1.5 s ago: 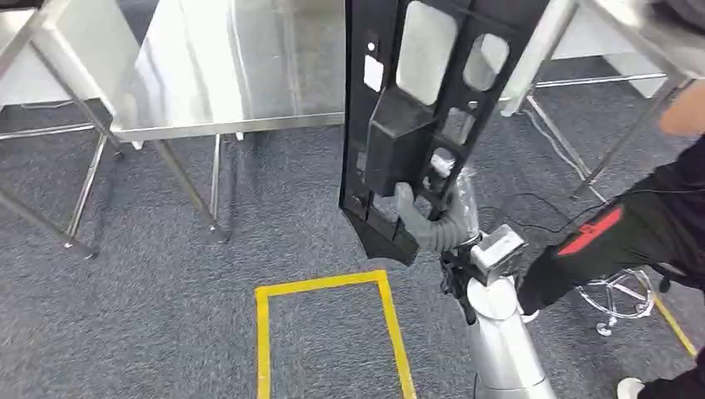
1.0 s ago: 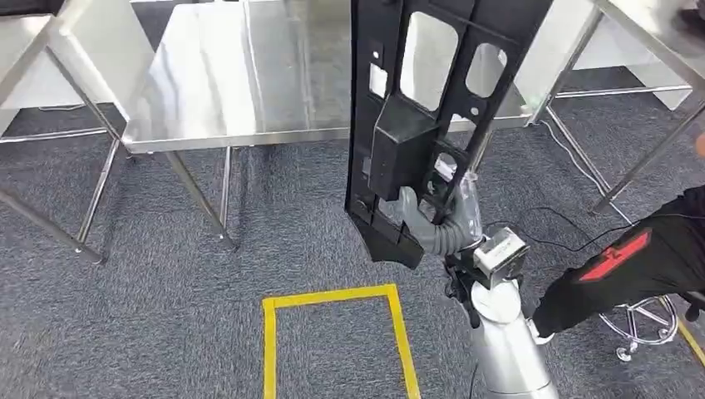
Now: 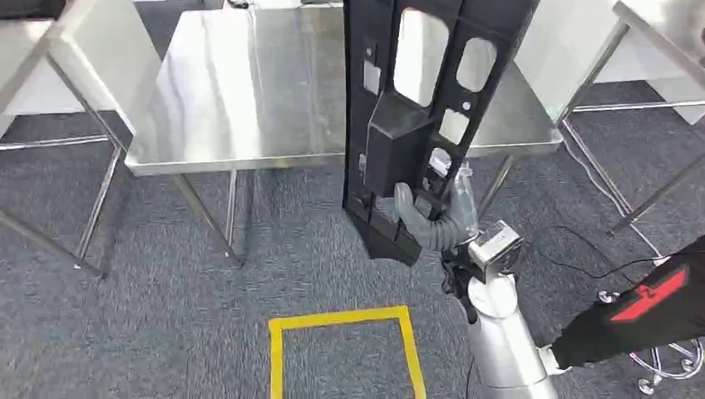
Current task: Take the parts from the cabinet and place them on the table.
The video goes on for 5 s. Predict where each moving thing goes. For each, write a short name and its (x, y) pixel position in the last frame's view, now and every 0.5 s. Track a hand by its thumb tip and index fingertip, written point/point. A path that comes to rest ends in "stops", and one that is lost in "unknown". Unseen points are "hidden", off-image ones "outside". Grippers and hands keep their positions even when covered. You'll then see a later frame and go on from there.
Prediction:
long black plastic panel: (425, 90) (425, 91) (424, 91) (424, 92) (426, 94) (398, 95) (390, 96) (380, 116) (420, 129) (451, 154) (455, 173)
grey robot hand: (401, 187)/(437, 161) (401, 187)/(437, 161) (401, 187)/(437, 161) (401, 188)/(437, 161) (403, 190)/(438, 163) (382, 193)/(415, 164) (379, 193)/(412, 164) (389, 166)/(408, 140) (425, 160)/(427, 126) (445, 173)/(454, 140) (442, 176)/(453, 136)

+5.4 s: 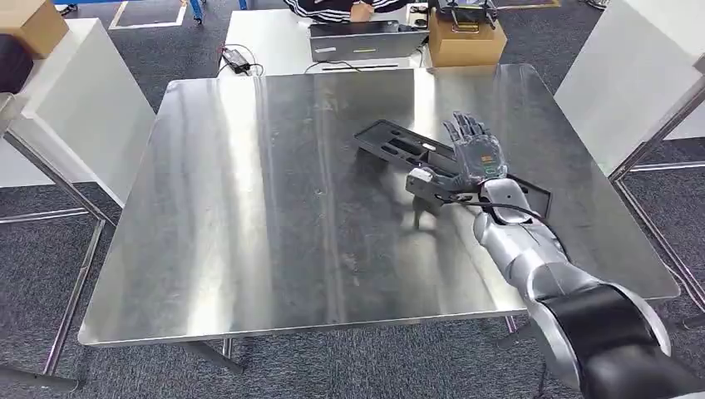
long black plastic panel: (455, 173) (455, 173) (455, 173) (455, 173) (458, 176) (447, 165) (435, 151) (426, 131) (426, 114) (425, 95) (420, 74)
grey robot hand: (434, 175)/(447, 122) (446, 118)/(409, 73) (484, 168)/(398, 80) (521, 249)/(431, 122) (551, 278)/(469, 138) (559, 279)/(483, 138) (568, 279)/(495, 140) (560, 272)/(500, 147) (514, 271)/(492, 186) (476, 276)/(480, 236) outside
human hand on the left: outside outside outside outside outside outside outside outside outside (661, 289)/(656, 282) (623, 263)/(617, 259)

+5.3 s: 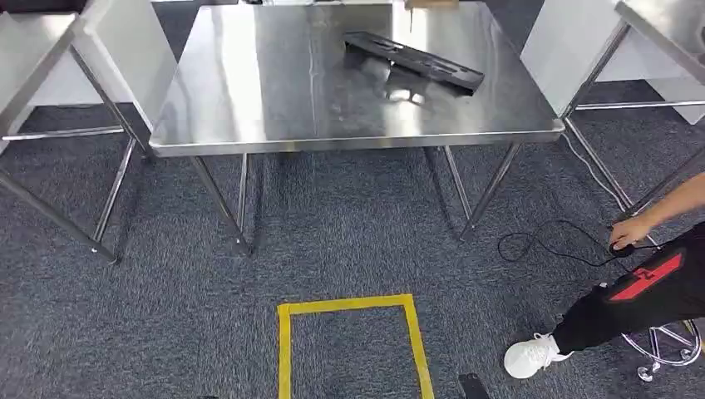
long black plastic panel: (414, 61) (406, 42) (403, 23) (391, 14) (388, 9) (371, 2) (327, 1) (249, 2) (165, 10) (80, 27) (24, 48)
human hand on the left: (615, 248)/(609, 244) (598, 219)/(592, 215) (585, 192)/(579, 189) (569, 172)/(564, 169) (556, 154)/(551, 151) (532, 133)/(527, 130) (491, 118)/(486, 114) (434, 104)/(430, 101) (375, 98)/(370, 94) (315, 96)/(310, 92) (262, 101)/(256, 97)
human hand on the right: outside outside outside outside outside outside (655, 168)/(656, 177) (584, 134)/(587, 143) (513, 111)/(516, 119) (448, 93)/(452, 101) (391, 86)/(397, 95)

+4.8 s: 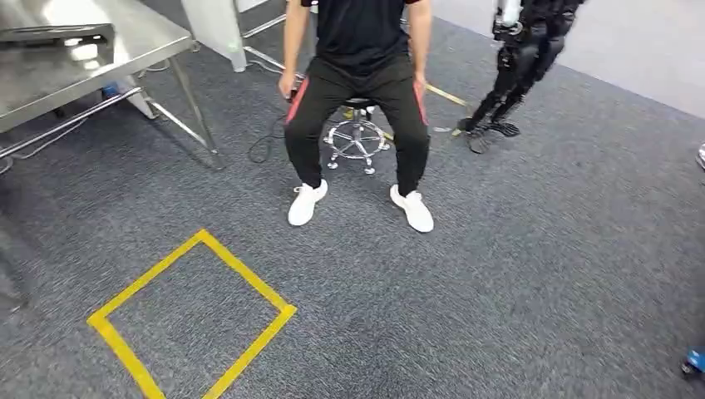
long black plastic panel: (39, 34) (3, 68) hidden hidden hidden hidden hidden hidden hidden hidden hidden
human hand on the left: (286, 97)/(281, 93) (225, 108)/(218, 105) (170, 121)/(162, 117) (97, 152)/(88, 148) (41, 177)/(30, 174) outside outside outside outside outside outside
human hand on the right: (416, 90)/(422, 98) (354, 79)/(360, 89) (301, 79)/(308, 88) (231, 89)/(241, 99) (170, 104)/(181, 113) (101, 130)/(115, 138) (37, 157)/(53, 164) outside outside outside outside

